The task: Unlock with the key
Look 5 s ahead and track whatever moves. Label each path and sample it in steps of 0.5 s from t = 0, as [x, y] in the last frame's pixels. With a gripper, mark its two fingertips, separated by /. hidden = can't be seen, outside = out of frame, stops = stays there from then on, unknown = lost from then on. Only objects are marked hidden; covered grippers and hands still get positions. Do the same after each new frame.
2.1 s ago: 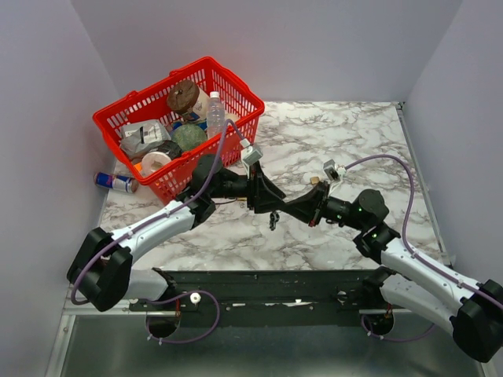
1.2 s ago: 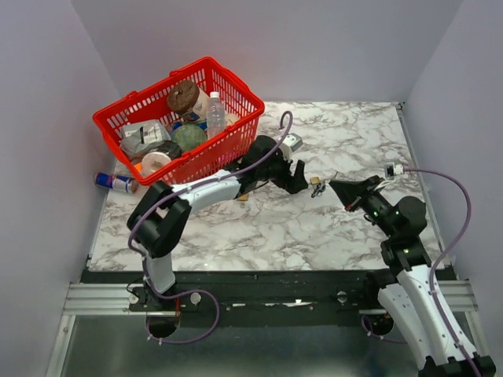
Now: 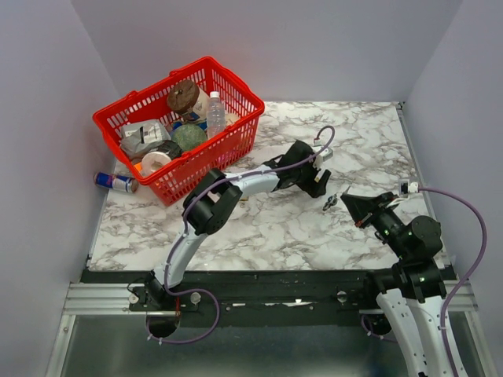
key with black-and-white charm: [332, 200] [332, 201] [332, 202] [332, 202] [332, 204] [328, 211] [328, 214] [334, 209] stops
robot's left gripper: [311, 181]/[324, 193] [310, 198]/[324, 211] [310, 179]/[328, 192] [308, 185]/[321, 195] [320, 189]/[320, 189] [303, 198]/[303, 198] [315, 181]/[326, 185] [310, 172]/[324, 183] [309, 175]/[320, 187] [314, 177]/[319, 183] [308, 186]/[313, 189]
robot's right gripper: [344, 194]/[344, 194] [344, 195]/[344, 195] [344, 196]/[344, 196] [344, 196]/[344, 196] [344, 197]/[344, 197] [335, 208]/[335, 208] [337, 211]/[337, 211] [346, 203]/[346, 203] stops

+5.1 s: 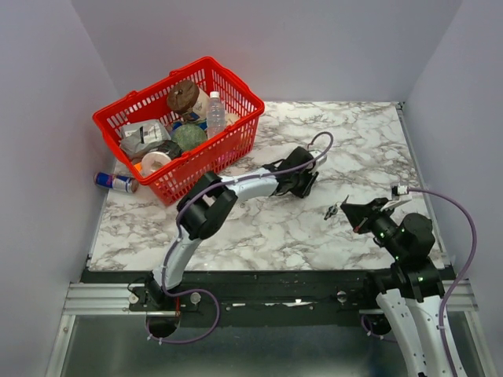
key with black-and-white charm: [333, 210] [314, 229] [298, 239] [287, 242] [281, 241] [279, 239] [278, 238] [277, 237] [277, 235] [276, 233] [280, 228]
robot's left gripper: [303, 191]/[308, 194] [287, 211]/[292, 211] [286, 216]/[291, 215] [285, 217]/[289, 216] [285, 217]/[289, 216] [285, 217]/[289, 216] [285, 217]/[289, 216] [285, 217]/[289, 216] [285, 218]/[289, 216] [285, 217]/[290, 216] [290, 217]/[294, 216]
robot's right gripper: [343, 204]/[343, 204] [323, 221]/[323, 221] [302, 234]/[302, 234] [290, 233]/[290, 233] [287, 233]/[287, 233] [285, 230]/[285, 230] [285, 230]/[285, 230] [285, 228]/[285, 228] [286, 226]/[286, 226] [287, 223]/[287, 223] [291, 222]/[291, 222]

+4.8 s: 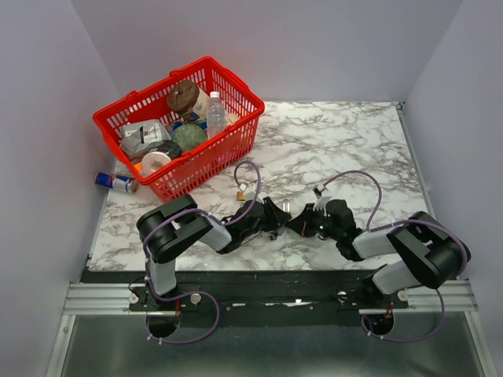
brass padlock with long shackle: [286, 210] [296, 200] [301, 193] [304, 198] [302, 211] [296, 223] [291, 230] [289, 232] [287, 237] [286, 247] [280, 237]
key with black-and-white charm: [275, 232] [286, 222] [289, 217] [291, 223] [290, 233] [287, 242] [281, 248] [275, 249] [273, 253] [279, 264] [278, 259]
robot's left gripper: [287, 217]/[291, 216] [296, 208]/[299, 207] [301, 201]/[304, 202] [303, 205]/[306, 206] [295, 222]/[298, 225] [289, 231]/[290, 235] [286, 233]/[288, 237] [282, 232]/[284, 236] [281, 243]/[285, 246] [280, 254]/[285, 255] [277, 242]/[281, 241]
robot's right gripper: [287, 222]/[287, 222] [296, 214]/[296, 214] [300, 207]/[300, 207] [300, 213]/[307, 209] [301, 201]/[314, 191] [292, 221]/[298, 208] [292, 218]/[294, 214] [292, 221]/[292, 221] [288, 222]/[297, 213] [298, 209]/[312, 204] [301, 210]/[316, 205]

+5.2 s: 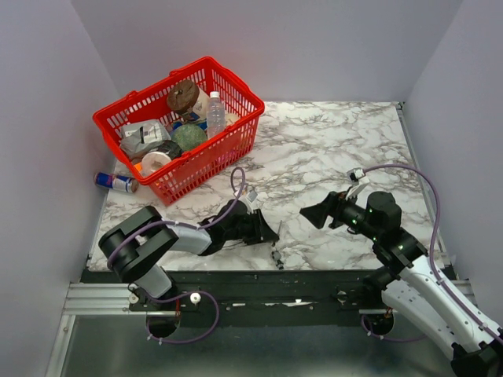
brass padlock with long shackle: [278, 232] [278, 219] [275, 208] [269, 205] [272, 210] [275, 216] [273, 219] [273, 216] [271, 211] [271, 204] [270, 198]
key with black-and-white charm: [277, 256] [275, 245] [272, 232] [272, 225] [269, 227] [265, 231] [263, 234] [262, 233] [260, 228] [263, 221] [270, 212]
robot's left gripper: [275, 238]/[279, 237] [273, 225]/[278, 224] [270, 212]/[275, 211] [265, 206]/[270, 205] [266, 221]/[270, 222] [268, 222]/[272, 223] [268, 221]/[272, 222] [266, 221]/[269, 223] [263, 215]/[268, 216] [263, 209]/[268, 209] [264, 198]/[270, 199]
robot's right gripper: [301, 210]/[316, 205] [303, 209]/[318, 205] [305, 210]/[321, 205] [305, 210]/[321, 206] [289, 214]/[303, 202] [275, 212]/[284, 198] [270, 212]/[274, 202] [271, 206]/[271, 206] [266, 198]/[266, 198] [266, 192]/[266, 192] [265, 191]/[272, 190]

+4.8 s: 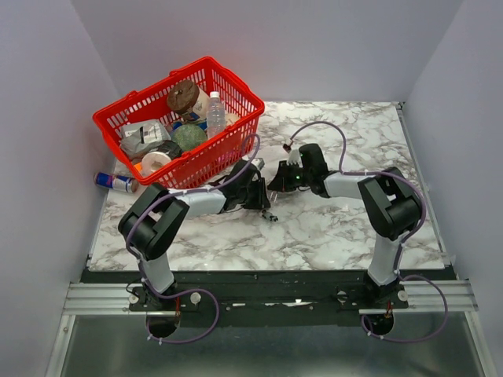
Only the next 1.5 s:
robot's left gripper: [263, 204]/[268, 204] [264, 197]/[269, 197] [256, 194]/[274, 197] [249, 163]/[273, 171]
robot's right gripper: [267, 189]/[269, 188] [269, 191]/[281, 190] [279, 191]/[294, 191] [309, 180]/[326, 180]

